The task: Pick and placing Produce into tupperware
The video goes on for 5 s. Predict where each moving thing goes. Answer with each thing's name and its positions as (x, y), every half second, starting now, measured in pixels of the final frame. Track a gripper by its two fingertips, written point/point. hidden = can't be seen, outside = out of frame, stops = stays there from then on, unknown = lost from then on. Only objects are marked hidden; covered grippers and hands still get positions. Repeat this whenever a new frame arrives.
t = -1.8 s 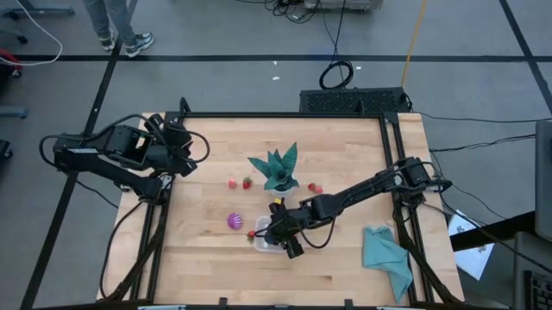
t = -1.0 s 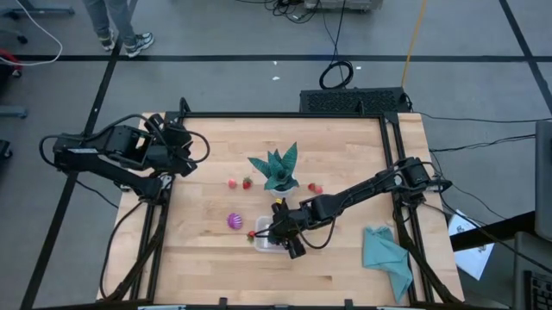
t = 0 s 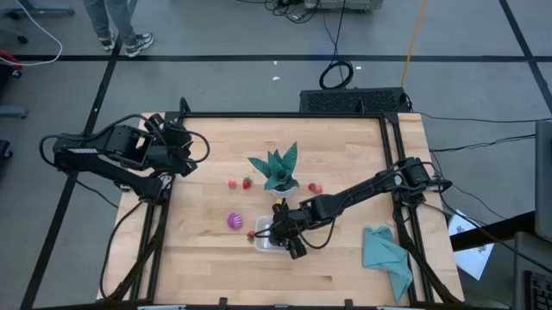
robot's left gripper: (187, 134)/(192, 142) (187, 134)/(192, 142) (187, 134)/(192, 142) (187, 134)/(192, 142) (187, 134)/(192, 142) (188, 139)/(193, 147) (199, 148)/(203, 156) (205, 148)/(211, 156) (209, 157)/(215, 162) (214, 169)/(220, 173) (214, 169)/(219, 175)
robot's right gripper: (278, 245)/(273, 231) (278, 245)/(273, 231) (278, 245)/(273, 231) (277, 244)/(271, 228) (268, 243)/(262, 227) (266, 229)/(260, 213) (307, 193)/(313, 173) (326, 178)/(334, 157) (324, 182)/(331, 161) stops

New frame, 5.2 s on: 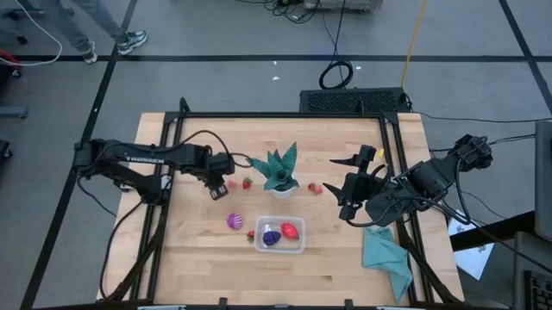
robot's left gripper: (216, 174)/(219, 181) (216, 175)/(217, 183) (218, 183)/(218, 191) (221, 185)/(220, 193) (224, 184)/(223, 192) (224, 182)/(222, 190) (226, 178)/(224, 191) (226, 177)/(224, 190) (229, 177)/(228, 190) stops

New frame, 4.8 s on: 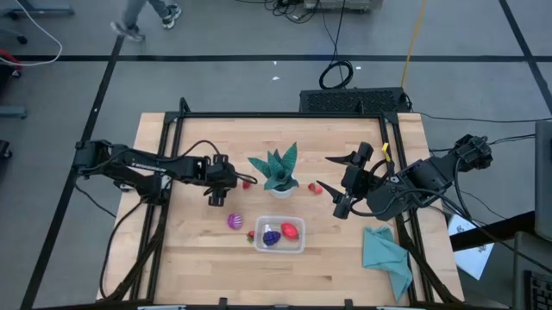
robot's left gripper: (231, 176)/(229, 189) (232, 177)/(230, 190) (232, 176)/(231, 189) (233, 177)/(232, 189) (233, 178)/(232, 188) (232, 179)/(231, 187) (225, 178)/(225, 186) (228, 192)/(228, 201) (238, 218)/(236, 228) (252, 226)/(251, 236) (261, 227)/(261, 237)
robot's right gripper: (317, 180)/(326, 159) (317, 180)/(326, 159) (316, 180)/(325, 159) (315, 183)/(324, 162) (314, 183)/(323, 162) (314, 183)/(323, 162) (314, 181)/(323, 160) (313, 172)/(322, 152) (313, 171)/(322, 151) (314, 169)/(324, 149) (316, 163)/(326, 141)

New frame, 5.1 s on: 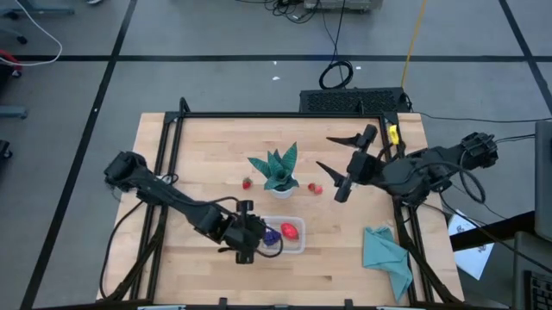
robot's left gripper: (260, 227)/(260, 237) (261, 229)/(261, 238) (264, 228)/(265, 237) (264, 227)/(264, 236) (264, 224)/(265, 236) (261, 221)/(261, 233) (230, 203)/(231, 213) (223, 184)/(225, 193) (227, 176)/(231, 183) (230, 179)/(234, 186) (231, 178)/(237, 188)

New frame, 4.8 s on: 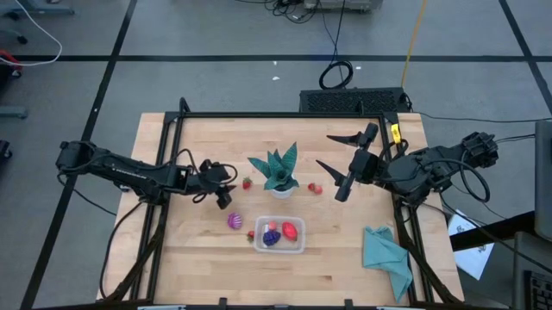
robot's left gripper: (231, 178)/(236, 187) (233, 177)/(239, 188) (237, 181)/(244, 192) (237, 180)/(244, 190) (237, 180)/(243, 191) (240, 180)/(246, 190) (241, 179)/(247, 189) stops

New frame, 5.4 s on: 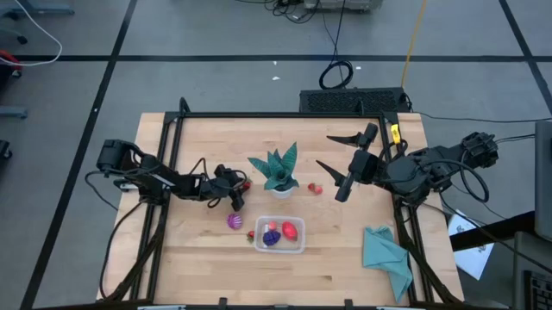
red toy strawberry: (247, 183) (247, 183) (248, 183) (240, 188) (244, 202) (252, 219) (261, 232) (268, 234) (268, 230) stops
robot's left gripper: (245, 181)/(249, 188) (246, 182)/(249, 187) (248, 183)/(251, 189) (241, 187)/(244, 193) (235, 203)/(236, 210) (243, 221)/(243, 229) (263, 231)/(263, 240) (266, 231)/(267, 239) (265, 224)/(267, 232) stops

